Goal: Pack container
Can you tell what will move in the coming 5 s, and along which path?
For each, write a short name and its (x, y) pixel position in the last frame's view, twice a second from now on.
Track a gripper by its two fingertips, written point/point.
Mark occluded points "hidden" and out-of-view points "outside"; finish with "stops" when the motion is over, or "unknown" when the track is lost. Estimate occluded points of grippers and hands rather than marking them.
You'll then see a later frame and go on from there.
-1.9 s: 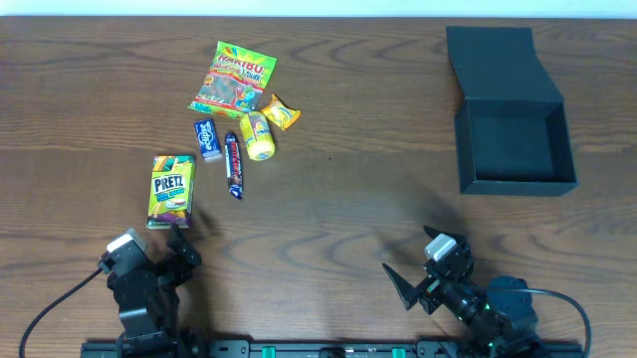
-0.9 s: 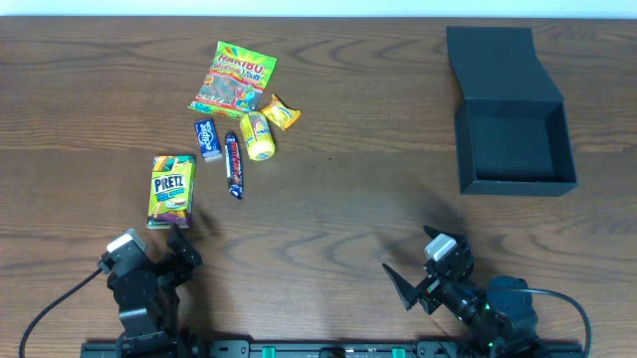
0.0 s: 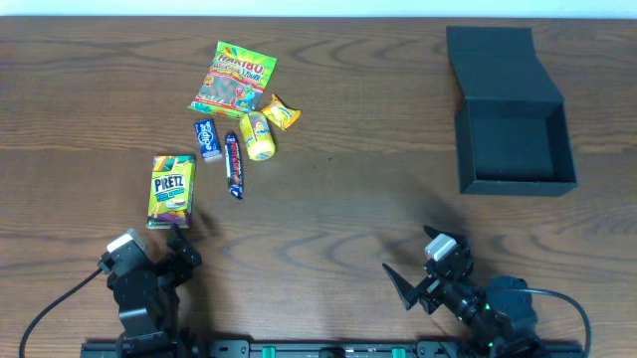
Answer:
dark box with hinged lid: (510, 112) (510, 112) (510, 112) (510, 112) (510, 112) (510, 112) (510, 112) (463, 114) (417, 116) (391, 116) (364, 116)
right gripper: (383, 265)/(425, 227) (375, 263)/(414, 218) (383, 252)/(403, 233) (402, 215)/(409, 192) (420, 179)/(414, 151) (454, 162)/(459, 134) (460, 152)/(469, 152) (415, 157)/(424, 157) (370, 162)/(380, 161) (340, 162)/(350, 162) (311, 162)/(321, 162)

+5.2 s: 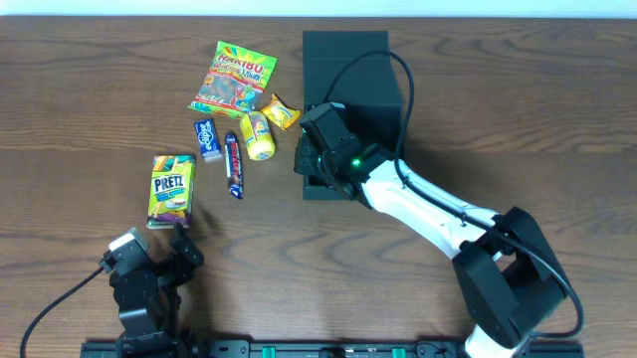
left gripper: (150, 247)/(178, 224) (151, 245)/(180, 223) (154, 234)/(203, 218) (160, 175)/(213, 166) (171, 120)/(227, 119) (198, 86)/(250, 88) (196, 76)/(247, 78) (199, 88)/(245, 90) (201, 99)/(242, 102) (206, 94)/(251, 98) (209, 87)/(253, 96)
right gripper: (299, 162)/(309, 162) (292, 159)/(310, 161) (350, 149)/(347, 119) (378, 150)/(371, 117) (402, 158)/(391, 124) (420, 213)/(401, 177) (466, 319)/(434, 263) (468, 324)/(435, 266) (469, 329)/(437, 269) stops

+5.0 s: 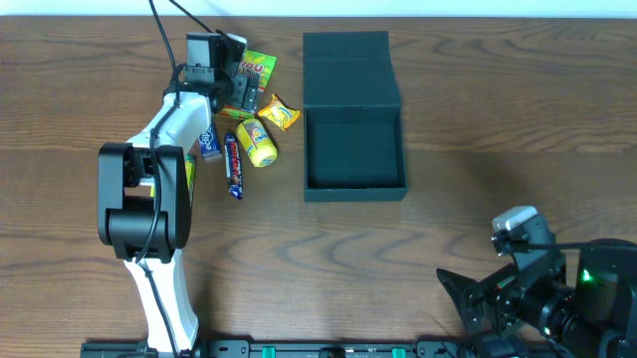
green Haribo candy bag: (234, 82) (235, 81) (238, 79) (232, 65) (260, 61) (315, 95) (338, 127) (341, 151) stops
left gripper: (209, 87)/(253, 96) (214, 98)/(255, 109) (221, 97)/(244, 103) (221, 78)/(242, 82) (250, 73)/(272, 76) (317, 108)/(340, 110) (349, 139)/(373, 141) (353, 160)/(380, 161) (324, 127)/(358, 133) (254, 113)/(291, 101) (245, 140)/(283, 121)

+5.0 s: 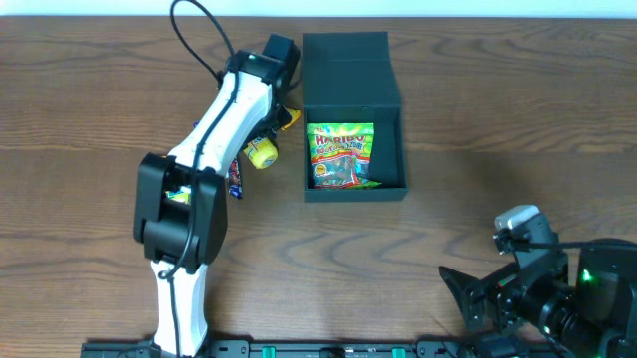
yellow candy bottle: (256, 145) (263, 144) (273, 135) (285, 123) (319, 132) (372, 160) (389, 166) stops
left gripper: (245, 139)/(283, 120) (250, 148)/(282, 131) (261, 141)/(291, 127) (273, 127)/(304, 116) (307, 135)/(338, 128) (359, 162)/(391, 158) (376, 168)/(407, 166) (376, 169)/(409, 167) (367, 158)/(402, 158) (318, 137)/(353, 133) (238, 117)/(271, 102)

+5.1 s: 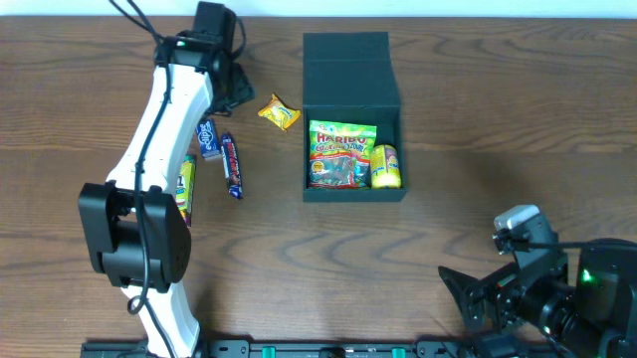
small yellow snack packet: (280, 112) (280, 112) (280, 112) (280, 112) (280, 112) (279, 112) (276, 112) hidden hidden (368, 139) (373, 139)
left gripper: (217, 111)/(250, 93) (185, 118)/(219, 104) (208, 107)/(241, 90) (248, 106)/(284, 84) (256, 124)/(296, 99) (261, 127)/(296, 105) (263, 123)/(291, 108) (266, 103)/(291, 90) (309, 104)/(331, 102) (352, 130)/(373, 125) (358, 134)/(382, 125)
right gripper: (471, 329)/(439, 266) (471, 321)/(439, 259) (471, 321)/(439, 259) (471, 321)/(439, 259) (471, 321)/(439, 259) (471, 321)/(439, 259) (471, 321)/(439, 259) (471, 320)/(439, 257) (470, 317)/(439, 254) stops

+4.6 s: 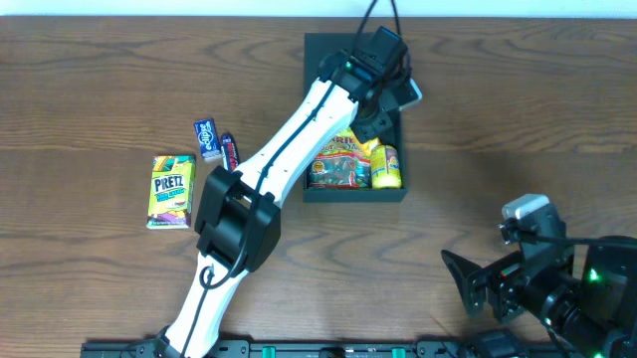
green Pretz box: (171, 192) (171, 192) (171, 192) (171, 192) (171, 192) (171, 192) (171, 192) (171, 192) (171, 192) (172, 192) (169, 170)
left gripper: (359, 137)/(381, 129) (358, 133)/(382, 124) (347, 126)/(374, 116) (273, 106)/(305, 99) (190, 107)/(232, 103) (129, 133)/(180, 129) (134, 169)/(186, 167) (142, 186)/(194, 186) (146, 196)/(198, 196) (149, 198)/(195, 198) (146, 175)/(190, 175)

